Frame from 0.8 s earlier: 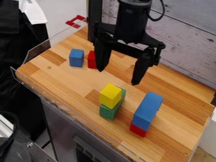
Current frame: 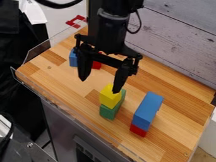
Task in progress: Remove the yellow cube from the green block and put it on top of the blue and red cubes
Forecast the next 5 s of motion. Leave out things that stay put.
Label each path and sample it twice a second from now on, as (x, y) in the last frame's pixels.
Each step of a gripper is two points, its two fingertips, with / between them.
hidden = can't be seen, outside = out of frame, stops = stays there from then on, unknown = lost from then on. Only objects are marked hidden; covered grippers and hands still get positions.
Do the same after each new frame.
yellow cube: (110, 96) (110, 96) (110, 96) (110, 96) (110, 96) (109, 96) (104, 81) (92, 44) (83, 24) (84, 42) (83, 53)
black robot gripper: (83, 81)/(115, 93) (84, 88)/(115, 100) (84, 91)/(114, 104) (84, 93)/(114, 106) (87, 94)/(114, 105) (91, 95)/(114, 104) (89, 82)/(110, 88) (79, 47)/(99, 49) (72, 28)/(90, 28) (73, 45)/(90, 45) (73, 55)/(90, 55)

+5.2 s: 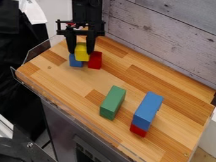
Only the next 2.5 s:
black robot gripper: (72, 54)/(89, 54) (73, 51)/(90, 52) (74, 52)/(90, 53) (72, 53)/(92, 53) (67, 45)/(93, 47) (61, 34)/(93, 38)

